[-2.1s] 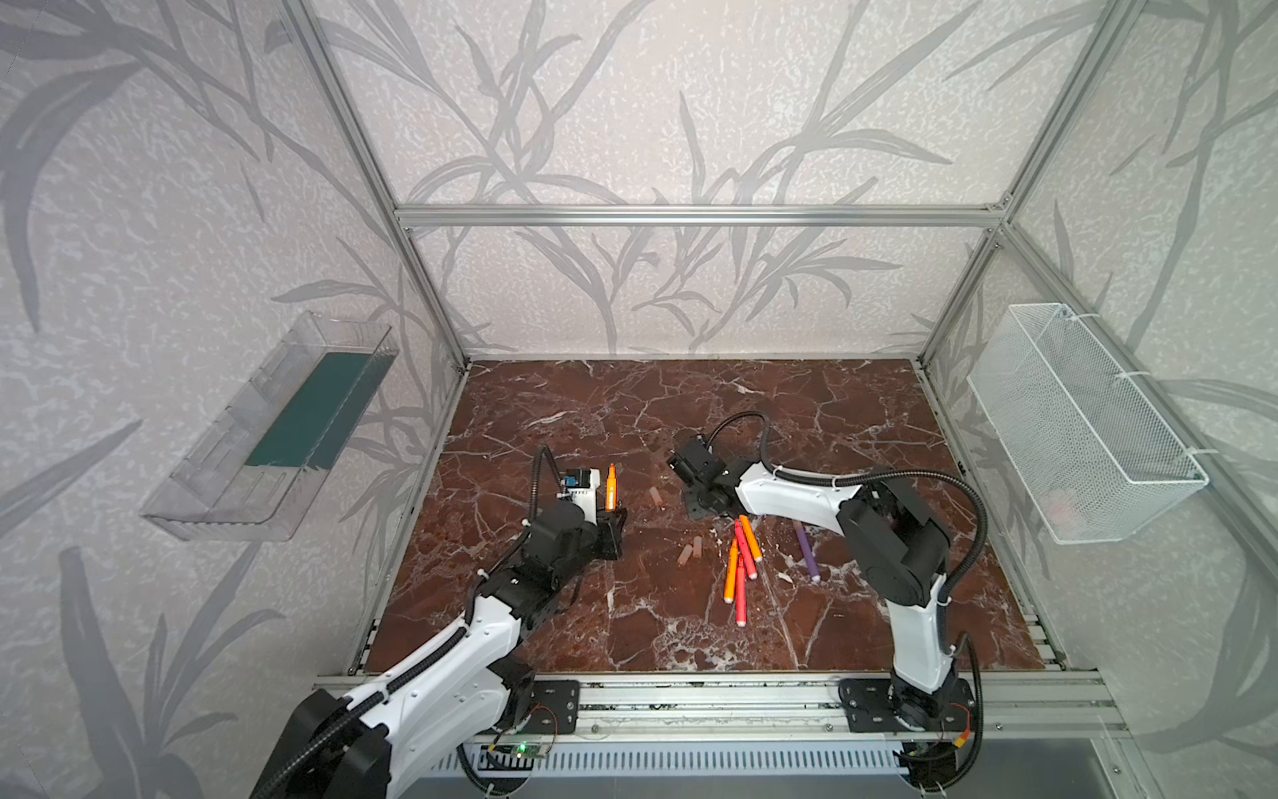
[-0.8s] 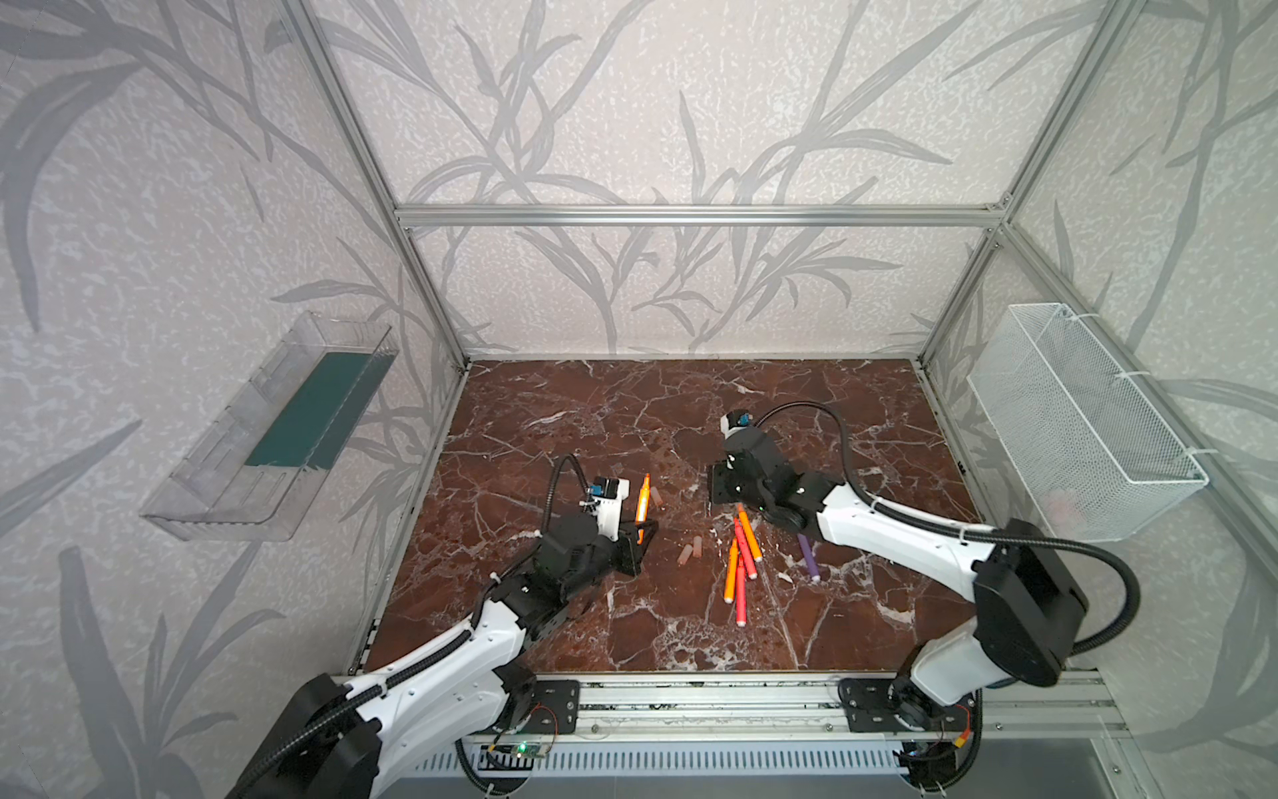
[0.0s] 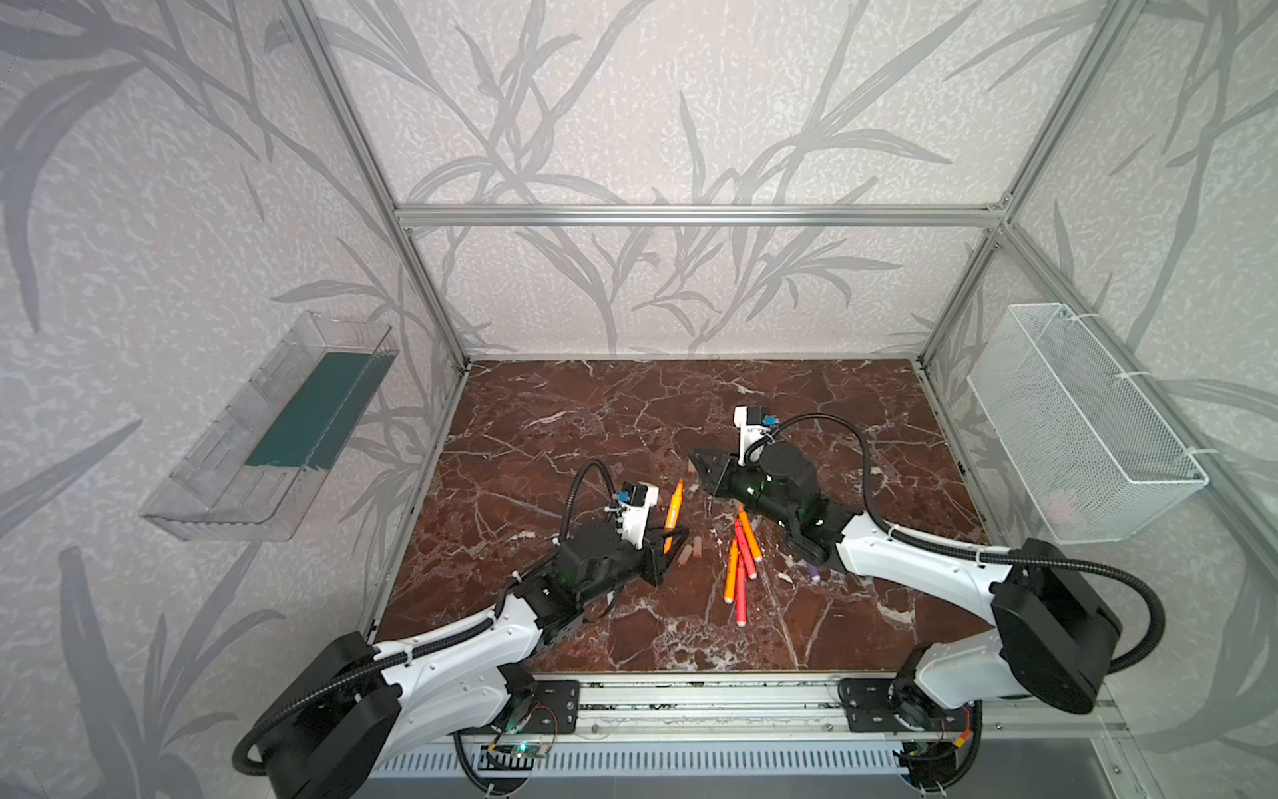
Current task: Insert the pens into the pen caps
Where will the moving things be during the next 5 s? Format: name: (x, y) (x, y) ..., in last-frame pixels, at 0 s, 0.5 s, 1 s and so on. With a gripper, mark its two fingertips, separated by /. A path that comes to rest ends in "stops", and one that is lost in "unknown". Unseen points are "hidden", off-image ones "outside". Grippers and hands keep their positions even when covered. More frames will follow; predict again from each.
translucent pen cap: (693, 457) (691, 457) (687, 465) (684, 475) (684, 480) stops
right gripper: (691, 461)/(697, 455) (689, 461)/(695, 455) (685, 469)/(691, 462) (680, 477)/(688, 471) (681, 482)/(689, 476) (679, 490)/(691, 483) (690, 481)/(699, 473) (685, 476)/(696, 469) stops

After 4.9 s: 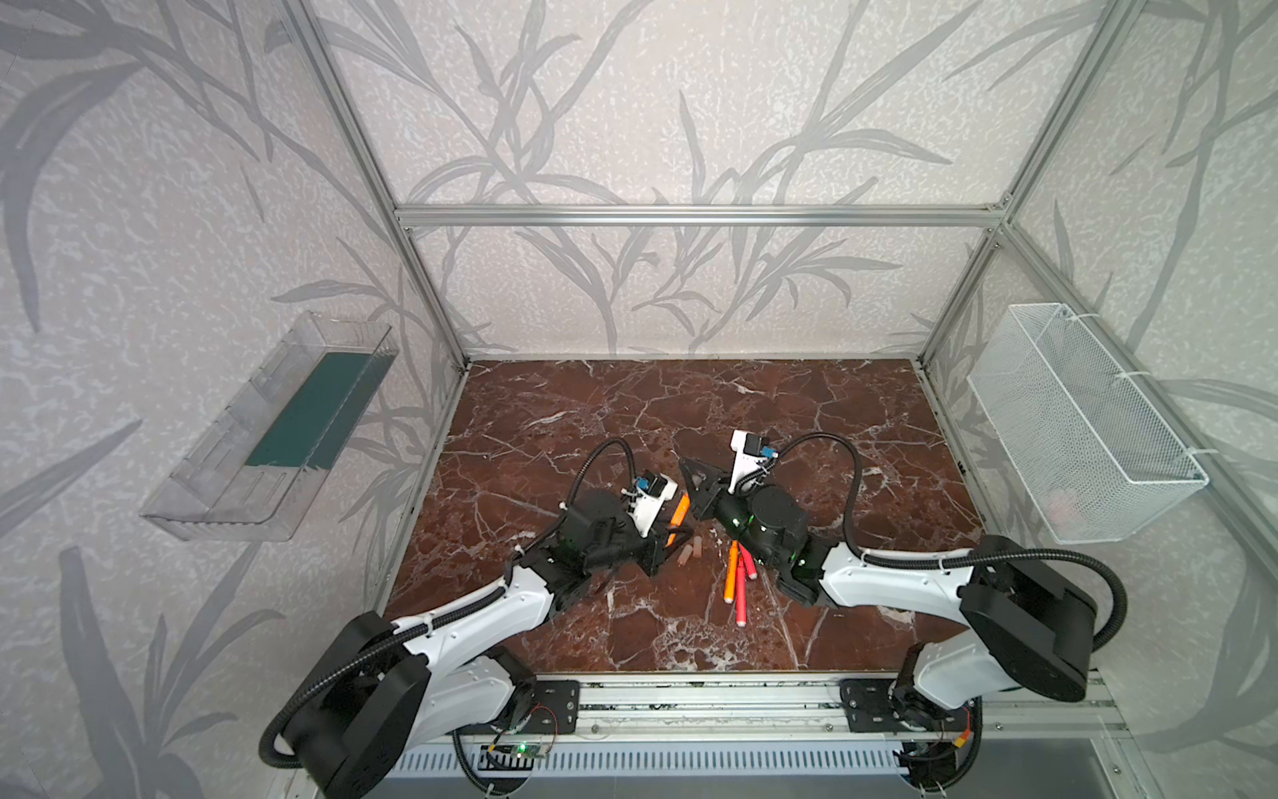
orange pen: (679, 513) (682, 518) (682, 510) (684, 509) (718, 509) (763, 523) (785, 537) stops
translucent pen cap: (693, 483) (694, 488) (691, 479) (693, 477) (726, 475) hidden hidden hidden hidden (773, 519) (773, 519)
left gripper: (669, 525)/(683, 531) (673, 528)/(687, 536) (671, 523)/(685, 531) (672, 522)/(686, 530) (677, 521)/(699, 530) (654, 516)/(679, 523) (635, 513)/(659, 517) (635, 513)/(659, 517) (635, 513)/(659, 517) (652, 523)/(676, 528) (689, 545)/(714, 550)
right gripper: (681, 469)/(691, 463) (682, 471)/(695, 465) (675, 494)/(689, 487) (676, 503)/(690, 497) (711, 497)/(725, 495) (752, 513)/(766, 510) (773, 528)/(788, 524) stops

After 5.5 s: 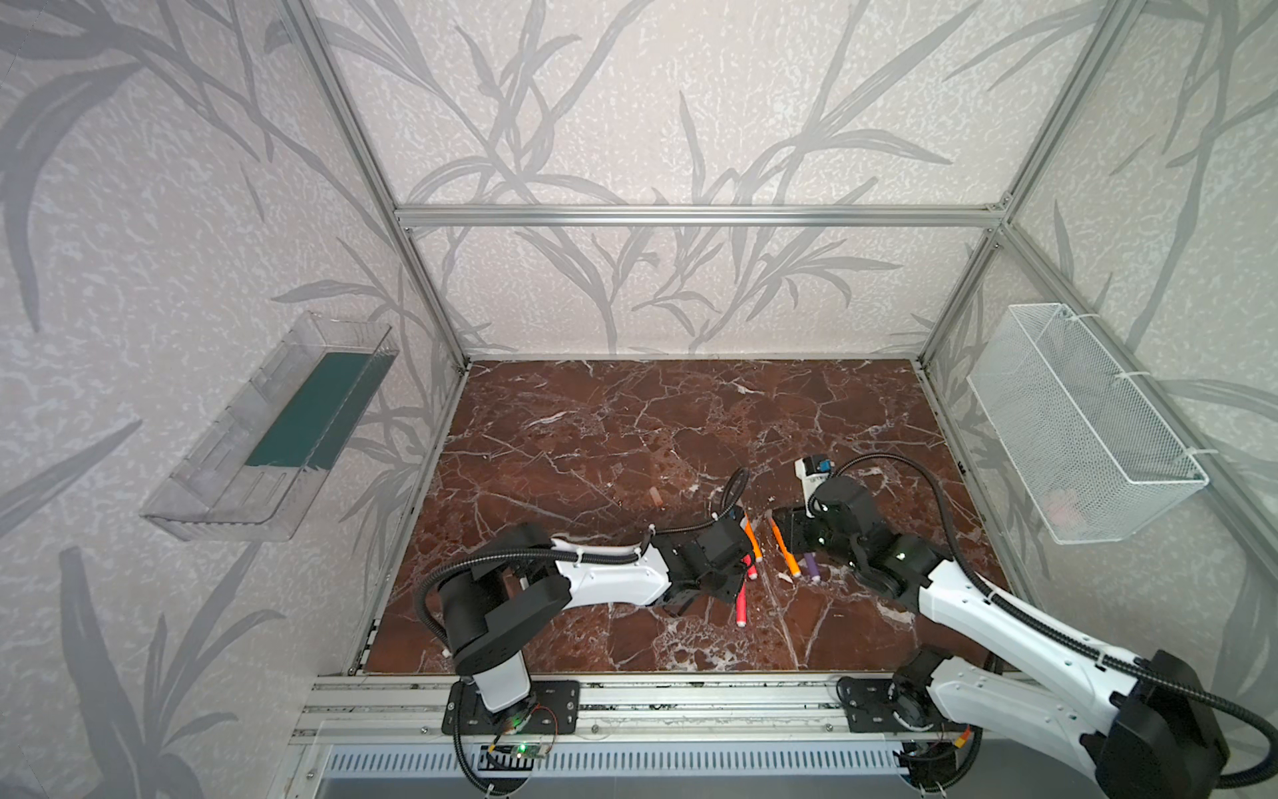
orange pen: hidden hidden hidden hidden (713, 517) (705, 519) (709, 519) (701, 521) (671, 515) (641, 509) (611, 503)
left gripper: (723, 565)/(749, 571) (729, 559)/(753, 565) (738, 564)/(756, 569) (743, 565)/(757, 569) (710, 535)/(723, 539) (695, 533)/(709, 537) (697, 535)/(711, 539) (689, 535)/(703, 541) (661, 529)/(676, 533) (633, 523)/(648, 525) (605, 517)/(621, 517)
right gripper: (773, 517)/(793, 511) (775, 515)/(795, 509) (781, 515)/(800, 509) (787, 517)/(805, 511) (764, 519)/(780, 505) (719, 521)/(735, 507) (703, 513)/(723, 499) (695, 519)/(717, 497) (692, 529)/(712, 513) (688, 539)/(708, 529) (685, 549)/(703, 545)

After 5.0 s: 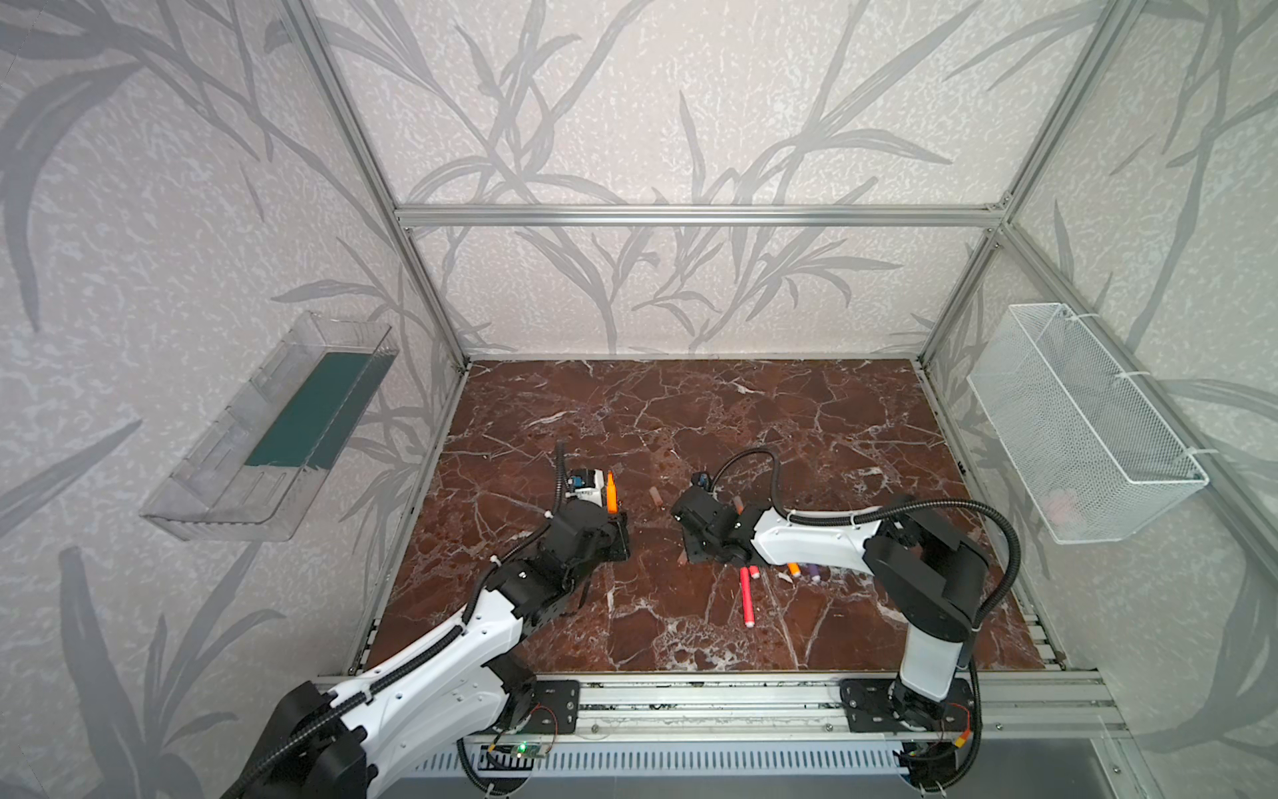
orange pen: (611, 503) (610, 503) (609, 503) (605, 503) (604, 505) (605, 505) (605, 505) (613, 505) (636, 507) (662, 509) (680, 509)
left gripper: (605, 517)/(621, 517) (604, 518)/(620, 518) (603, 519)/(619, 519) (599, 519)/(615, 519) (598, 519)/(614, 519) (599, 519)/(615, 519) (599, 519)/(615, 519) (607, 519)/(623, 519) (629, 520)/(645, 522) (655, 521)/(671, 524) (672, 521)/(688, 525)
right gripper: (685, 549)/(703, 545) (688, 549)/(706, 545) (691, 549)/(709, 545) (689, 553)/(707, 549) (688, 553)/(705, 549) (690, 552)/(703, 548) (691, 550)/(701, 546) (693, 537)/(702, 531) (700, 508)/(709, 502) (709, 476)/(718, 470) (699, 467)/(705, 459)

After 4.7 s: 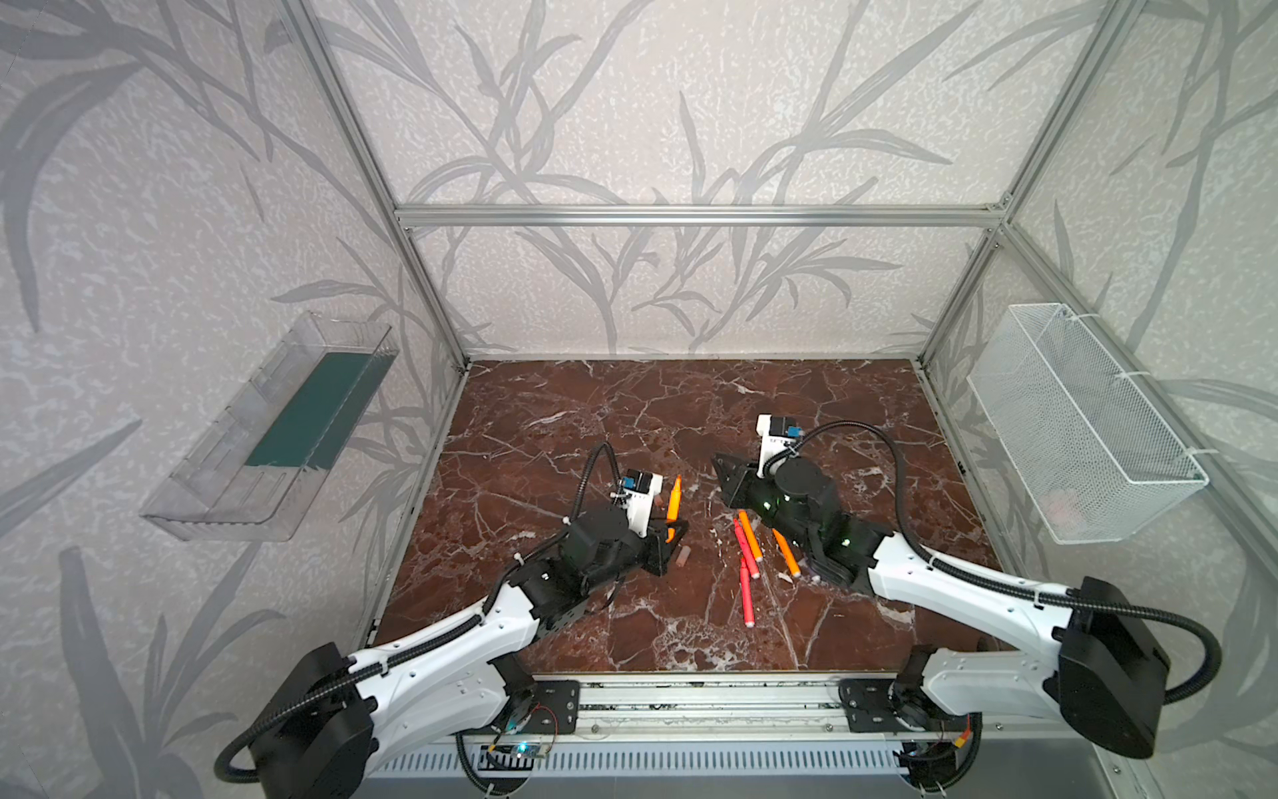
translucent pen cap: (717, 461) (696, 463) (689, 461) (689, 462) (688, 465) (687, 468) (683, 473) (675, 482) (669, 478) (672, 477) (679, 481)
right gripper: (713, 463)/(721, 457) (694, 467)/(700, 459) (687, 465)/(693, 457) (687, 465)/(693, 458) (686, 468)/(692, 461) (685, 471)/(691, 464) (681, 477)/(688, 469) (671, 484)/(680, 478) (672, 493)/(688, 485) (673, 487)/(690, 478) (671, 471)/(683, 463)

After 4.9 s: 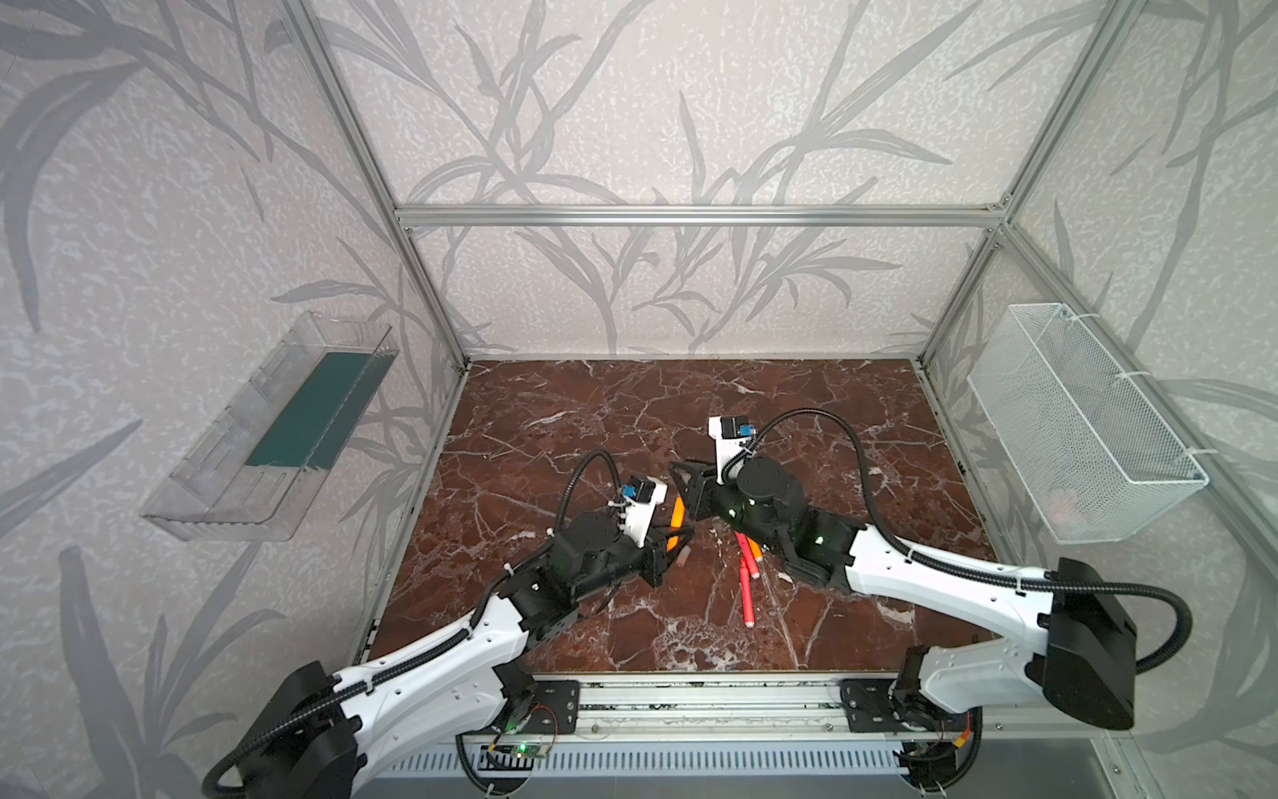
orange pen: (675, 515) (673, 513) (669, 511) (661, 517) (663, 524) (668, 530) (664, 524) (665, 521) (702, 518) (721, 529) (718, 530)
left gripper: (667, 529)/(683, 533) (665, 527)/(681, 531) (661, 525)/(675, 529) (654, 527)/(667, 532) (654, 533)/(668, 539) (658, 542)/(672, 548) (655, 536)/(669, 541) (655, 533)/(670, 539) (629, 534)/(654, 532) (616, 527)/(643, 525) (619, 525)/(644, 525)
right gripper: (671, 471)/(683, 463) (669, 469)/(681, 461) (663, 469)/(675, 461) (660, 472)/(672, 466) (662, 479)/(675, 474) (666, 488)/(680, 484) (660, 508)/(675, 503) (658, 517)/(674, 512) (694, 509)/(709, 505) (708, 519)/(724, 515) (702, 522)/(723, 516)

